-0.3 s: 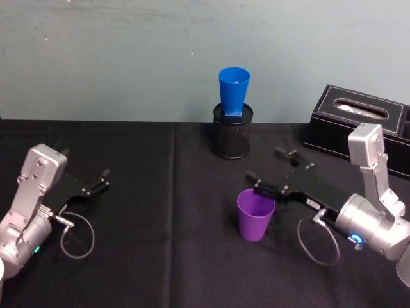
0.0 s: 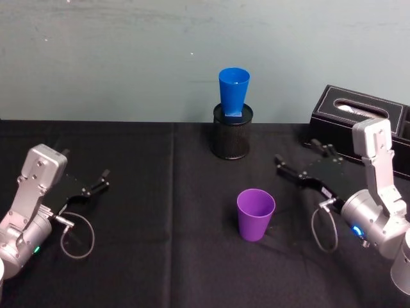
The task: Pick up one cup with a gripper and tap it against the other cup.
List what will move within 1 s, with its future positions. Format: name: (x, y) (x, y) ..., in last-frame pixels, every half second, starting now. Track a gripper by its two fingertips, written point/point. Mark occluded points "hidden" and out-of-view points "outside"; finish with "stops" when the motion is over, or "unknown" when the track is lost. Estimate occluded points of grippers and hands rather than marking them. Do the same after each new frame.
robot's right gripper: (278, 160)/(313, 145) (292, 164)/(327, 153) (291, 163)/(327, 153)

